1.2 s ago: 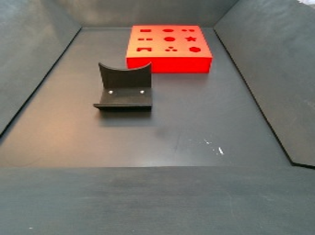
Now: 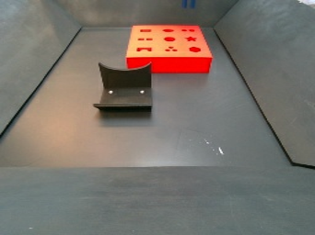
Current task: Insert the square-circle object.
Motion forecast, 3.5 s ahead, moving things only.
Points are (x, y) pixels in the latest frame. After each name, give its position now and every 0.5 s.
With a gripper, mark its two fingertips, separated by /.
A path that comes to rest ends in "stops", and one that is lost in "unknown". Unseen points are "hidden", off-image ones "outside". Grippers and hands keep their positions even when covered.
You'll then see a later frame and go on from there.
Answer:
blue two-pronged square-circle peg: (189, 2) (192, 5) (190, 9) (188, 13) (189, 16) (190, 21) (190, 24) (190, 26)
robot gripper: outside outside (182, 5)/(198, 4) (180, 10)/(196, 9) (182, 13)/(198, 12) (182, 19)/(198, 18) (182, 23)/(198, 22) (182, 25)/(198, 24)

